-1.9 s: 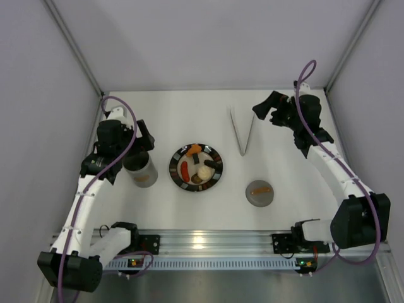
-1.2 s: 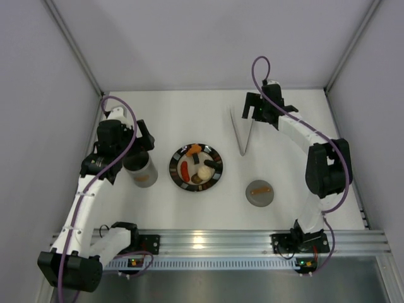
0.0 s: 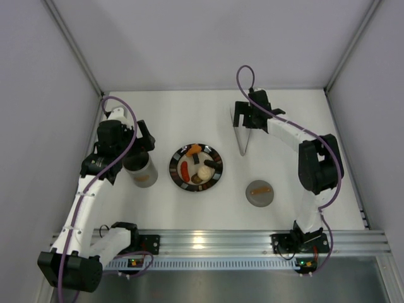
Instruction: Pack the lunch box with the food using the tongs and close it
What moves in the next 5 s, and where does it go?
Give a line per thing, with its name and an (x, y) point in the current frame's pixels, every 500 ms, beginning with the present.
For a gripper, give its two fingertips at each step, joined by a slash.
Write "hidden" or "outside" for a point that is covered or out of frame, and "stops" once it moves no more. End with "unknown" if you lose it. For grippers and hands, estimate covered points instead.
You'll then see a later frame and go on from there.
metal tongs: (242, 131) (242, 131) (242, 131) (242, 131) (243, 131) (248, 120) (241, 120) (223, 142) (213, 160) (209, 170) (208, 172)
robot's left gripper: (132, 144)/(153, 139) (132, 144)/(153, 139) (131, 144)/(153, 139) (131, 144)/(153, 139) (131, 144)/(153, 139) (119, 147)/(141, 138) (97, 153)/(119, 138) (101, 152)/(123, 139) (104, 153)/(126, 140) (106, 152)/(129, 140) (107, 152)/(130, 140)
robot's right gripper: (235, 124)/(254, 125) (233, 133)/(253, 134) (232, 135)/(252, 135) (234, 136)/(251, 136) (238, 137)/(247, 138) (244, 131)/(250, 132) (240, 125)/(246, 125) (221, 147)/(227, 145) (209, 167)/(215, 164) (208, 176)/(216, 172) (209, 178)/(217, 174)

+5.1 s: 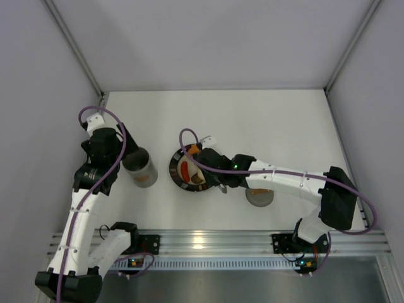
metal tongs: (208, 172) (206, 172) (201, 158) (181, 154) (167, 159) (161, 166) (158, 162) (158, 161) (164, 158) (191, 157) (214, 164)
black sushi roll: (196, 158) (195, 158) (186, 142) (158, 141) (142, 149) (136, 158) (135, 155) (136, 158) hidden hidden hidden
orange fried chicken piece: (194, 150) (193, 150) (196, 160) hidden hidden hidden hidden hidden hidden hidden (197, 157)
robot's left gripper: (107, 152)/(130, 140) (108, 152)/(130, 140) (108, 152)/(130, 140) (110, 148)/(132, 136) (104, 142)/(124, 127) (102, 143)/(120, 127) (103, 142)/(122, 126) (104, 142)/(122, 126) (104, 142)/(123, 126) (107, 142)/(125, 127) (109, 144)/(127, 129)
robot's right gripper: (209, 178)/(216, 174) (209, 176)/(213, 174) (202, 163)/(207, 160) (185, 157)/(189, 154) (171, 169)/(175, 166) (164, 171)/(168, 168) (162, 168)/(167, 163) (161, 169)/(168, 163) (162, 166)/(169, 160) (197, 155)/(205, 151) (215, 172)/(224, 168)

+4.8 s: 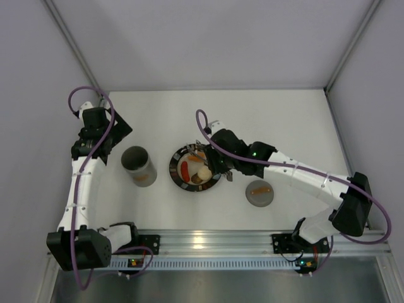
metal tongs: (211, 162) (217, 168) (220, 174) (221, 179) (222, 183) (218, 170) (190, 159) (168, 160) (159, 164) (160, 161) (176, 155)
white steamed bun: (205, 172) (205, 172) (205, 172) (205, 172) (206, 171) (199, 157) (167, 147) (143, 150) (134, 157) hidden hidden
robot's right gripper: (210, 166)/(217, 162) (215, 172)/(225, 167) (220, 182)/(230, 177) (220, 188)/(230, 183) (222, 188)/(228, 186) (219, 175)/(224, 172) (194, 153)/(198, 151) (167, 167)/(171, 163) (162, 170)/(167, 166) (159, 170)/(167, 163) (168, 160)/(178, 153)

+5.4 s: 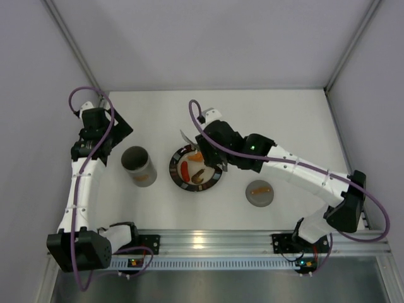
metal tongs: (208, 148) (210, 159) (207, 163) (208, 165) (208, 164) (200, 151) (181, 145) (166, 155) (160, 161) (170, 159) (195, 161)
orange fried chicken piece: (197, 157) (197, 157) (197, 157) (198, 157) (197, 153) (185, 138) (161, 133) (144, 145) (139, 157) (139, 165) (138, 166)
robot's right gripper: (204, 155)/(215, 149) (207, 166)/(218, 160) (205, 170)/(216, 164) (208, 170)/(216, 166) (210, 169)/(215, 166) (204, 156)/(210, 153) (179, 145)/(185, 141) (168, 162)/(173, 157) (163, 168)/(169, 164) (160, 167)/(169, 159) (200, 162)/(211, 156)

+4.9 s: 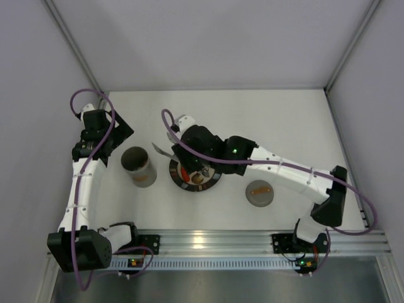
metal tongs: (184, 157) (224, 172) (222, 172) (221, 173) (207, 159) (183, 149) (164, 158) (158, 158) (172, 156) (192, 163) (197, 173)
black sea cucumber: hidden (212, 164) (212, 164) (212, 162) (193, 146) (161, 138) (140, 150) (138, 158) hidden hidden hidden
robot's right gripper: (182, 164)/(192, 156) (224, 178)/(234, 173) (224, 182)/(233, 177) (225, 181)/(230, 179) (211, 161)/(216, 159) (184, 153)/(189, 150) (165, 165)/(169, 162) (159, 167)/(166, 161) (160, 161)/(169, 155) (195, 170)/(204, 164) (196, 182)/(204, 177)

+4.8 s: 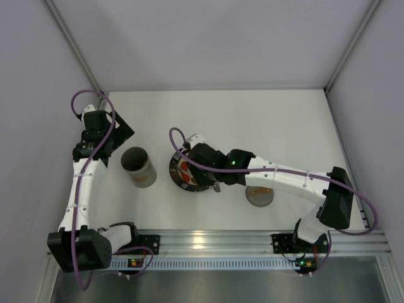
metal tongs: (198, 172) (197, 175) (196, 177) (193, 171) (182, 156) (169, 153) (164, 156) (159, 162) (157, 164) (157, 164) (168, 162)
red sausage: (184, 171) (184, 171) (185, 170) (181, 159) (165, 140) (147, 136) (143, 142) (138, 150) (137, 153) (135, 159) (134, 165)
robot's right gripper: (197, 180)/(206, 174) (196, 184)/(204, 179) (199, 186)/(203, 183) (195, 176)/(200, 173) (183, 157)/(187, 154) (171, 157)/(176, 153) (167, 161)/(171, 158) (161, 167)/(165, 164) (159, 171)/(163, 167) (158, 171)/(163, 166) (159, 169)/(165, 163)

